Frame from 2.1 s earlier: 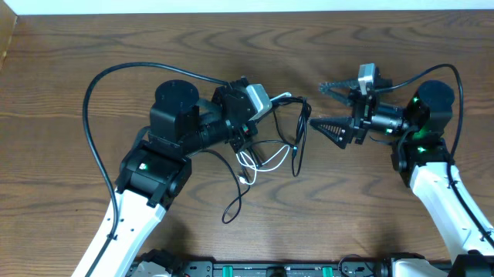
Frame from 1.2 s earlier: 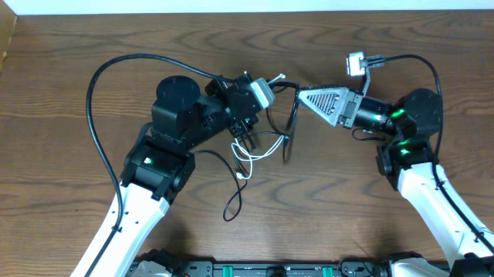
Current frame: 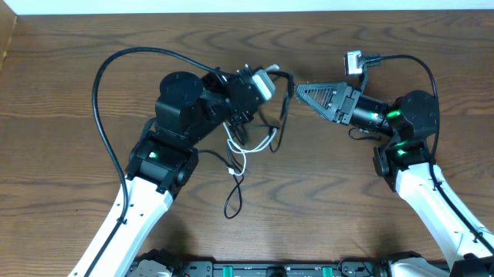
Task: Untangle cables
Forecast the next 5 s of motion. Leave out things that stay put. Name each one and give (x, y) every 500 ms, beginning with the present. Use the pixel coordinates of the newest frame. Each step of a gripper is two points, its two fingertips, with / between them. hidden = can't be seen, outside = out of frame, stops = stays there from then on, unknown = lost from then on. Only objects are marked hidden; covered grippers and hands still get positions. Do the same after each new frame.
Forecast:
white cable: (246, 137) (261, 143) (263, 147) (270, 150) (277, 153) (270, 158) (262, 158) (262, 159) (253, 160) (224, 162) (231, 152)
long black cable: (244, 143) (254, 145) (257, 143) (260, 142) (264, 141) (262, 142) (266, 140) (270, 138) (268, 141) (239, 158) (244, 152)
short black cable: (262, 112) (278, 116) (282, 115) (288, 116) (292, 118) (289, 119) (297, 117) (307, 117) (309, 117) (253, 143) (265, 134)
robot's left gripper: (266, 71)/(267, 72) (286, 88)/(286, 90) (284, 92)/(284, 94) (276, 113)/(277, 115) (251, 139)/(251, 140) (235, 147)/(236, 149) (234, 152)/(234, 153) (232, 154)/(232, 155) (221, 149)/(222, 150) (197, 137)/(198, 138) (240, 111)/(240, 112)
robot's right gripper: (298, 89)/(297, 92) (297, 90)/(296, 92) (296, 91)/(296, 91) (300, 96)/(300, 96) (299, 102)/(299, 102) (312, 93)/(312, 93) (329, 83)/(329, 83) (360, 69)/(360, 69) (400, 68)/(400, 68) (445, 72)/(445, 72) (411, 77)/(411, 76)

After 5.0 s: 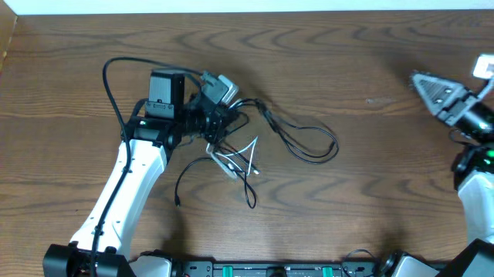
white cable: (231, 152) (252, 143) (251, 143) (251, 142) (253, 143) (254, 143) (256, 144) (258, 145) (259, 148) (248, 152) (225, 155)
long black cable: (244, 152) (256, 152) (254, 152) (252, 153) (252, 155) (254, 154) (256, 152) (257, 151) (260, 150) (260, 139) (250, 134)
short black cable: (265, 134) (279, 129) (275, 126) (272, 123) (272, 125) (276, 123) (280, 121) (284, 119) (287, 117) (283, 108) (282, 105)
robot's left gripper: (240, 111)/(240, 112) (263, 106)/(264, 107) (264, 102)/(265, 104) (264, 101)/(264, 103) (262, 97)/(262, 99) (260, 101)/(260, 102) (274, 113)/(274, 115) (279, 117)/(279, 118) (260, 118)/(261, 119) (222, 127)/(223, 127) (189, 125)/(191, 125)
robot's right gripper: (411, 77)/(411, 76) (346, 95)/(345, 85) (306, 103)/(308, 102) (287, 112)/(290, 109) (287, 111)/(287, 111) (287, 108)/(288, 108) (288, 104)/(289, 101) (289, 100)/(289, 100) (293, 94)/(293, 94) (332, 74)/(332, 74) (379, 64)/(379, 64)

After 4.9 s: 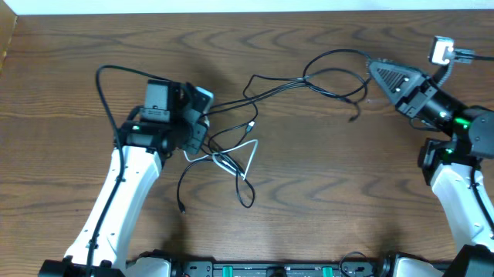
white cable: (224, 156) (228, 149) (233, 142) (237, 135) (241, 136) (243, 141) (243, 140) (243, 138) (243, 143) (246, 144) (249, 145)
long black cable: (251, 134) (249, 137) (247, 140) (245, 142) (246, 144) (246, 146) (244, 145) (245, 138) (249, 137) (250, 139) (250, 141)
short black cable: (283, 104) (275, 108) (267, 113) (259, 118) (266, 119) (268, 123) (264, 120) (266, 105) (270, 105) (273, 108) (276, 112)
robot's left gripper: (197, 125)/(198, 126) (166, 124)/(167, 124) (204, 101)/(205, 101) (249, 93)/(250, 94) (261, 91)/(261, 92) (261, 93)/(262, 95) (261, 93)/(262, 95) (260, 104)/(260, 105) (252, 123)/(252, 124) (236, 130)/(244, 137) (233, 121)/(249, 147)
robot's right gripper: (371, 65)/(371, 65) (404, 60)/(404, 60) (379, 72)/(379, 71) (316, 93)/(320, 95) (293, 102)/(302, 102) (291, 106)/(295, 106) (285, 112)/(285, 112) (289, 92)/(289, 92) (292, 88)/(292, 88) (296, 83)/(296, 83) (294, 83)/(294, 83)

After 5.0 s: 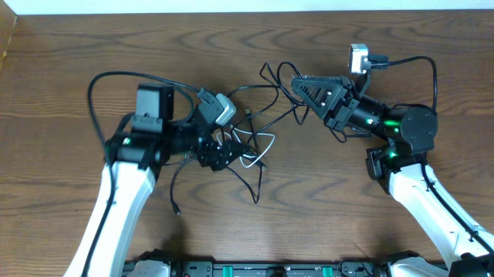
white cable: (249, 145) (247, 146) (245, 147) (241, 147) (235, 151) (229, 157) (230, 154) (231, 153) (236, 156) (244, 153) (244, 153)
long black cable: (250, 141) (248, 143) (244, 145) (238, 149) (234, 156) (238, 159) (247, 154) (254, 151) (259, 151) stops
short black cable: (276, 112) (269, 117) (261, 123) (253, 126) (247, 123) (247, 123) (256, 133) (279, 132) (267, 164) (278, 185) (278, 185)
robot's left gripper: (233, 121)/(249, 147) (224, 106)/(242, 141) (220, 74)/(242, 109) (243, 73)/(259, 110) (209, 40)/(240, 68) (176, 28)/(214, 48) (190, 70)/(221, 91) (210, 94)/(236, 118) (217, 107)/(241, 132) (217, 114)/(240, 138) (214, 114)/(238, 137)
robot's right gripper: (294, 83)/(294, 83) (294, 83)/(294, 83) (276, 101)/(276, 101) (258, 118)/(258, 118) (256, 127)/(256, 127) (254, 136)/(254, 136) (274, 114)/(274, 114) (332, 89)/(333, 89) (343, 94)/(344, 94) (337, 101)/(343, 108) (295, 149)/(308, 153)

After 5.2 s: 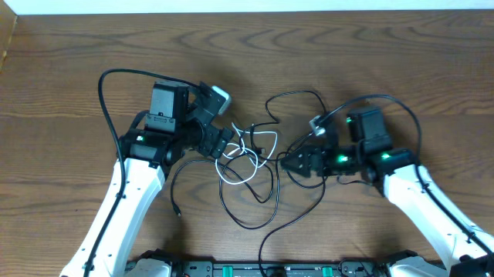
white cable: (244, 153) (244, 153) (244, 153) (244, 151) (243, 152) (242, 152) (246, 148) (247, 139) (262, 135) (266, 127) (266, 125)
long black cable: (261, 152) (261, 152) (261, 152) (261, 154) (261, 154) (261, 154) (265, 155) (270, 152) stops
short black cable: (278, 185) (278, 185) (278, 184) (277, 183) (270, 182) (264, 181) (279, 141) (288, 81) (304, 69) (315, 53) (320, 47)
robot's left gripper: (205, 113)/(232, 132) (188, 113)/(220, 124) stops
robot's right gripper: (281, 163)/(298, 163) (275, 175)/(291, 172) (272, 177)/(272, 177) (270, 176)/(272, 175) (275, 169)/(275, 169) (248, 158)/(248, 158) (265, 108)/(265, 108) (286, 33)/(286, 33) outside outside outside

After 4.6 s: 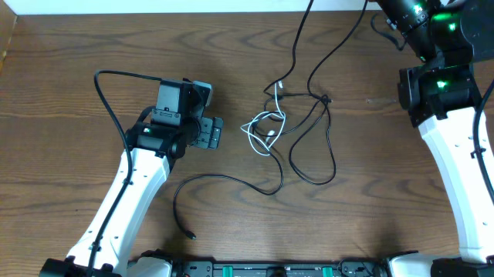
short black cable: (317, 50) (321, 46) (307, 50) (301, 50) (287, 39) (318, 29) (367, 36) (419, 47) (435, 53) (431, 60) (454, 78)

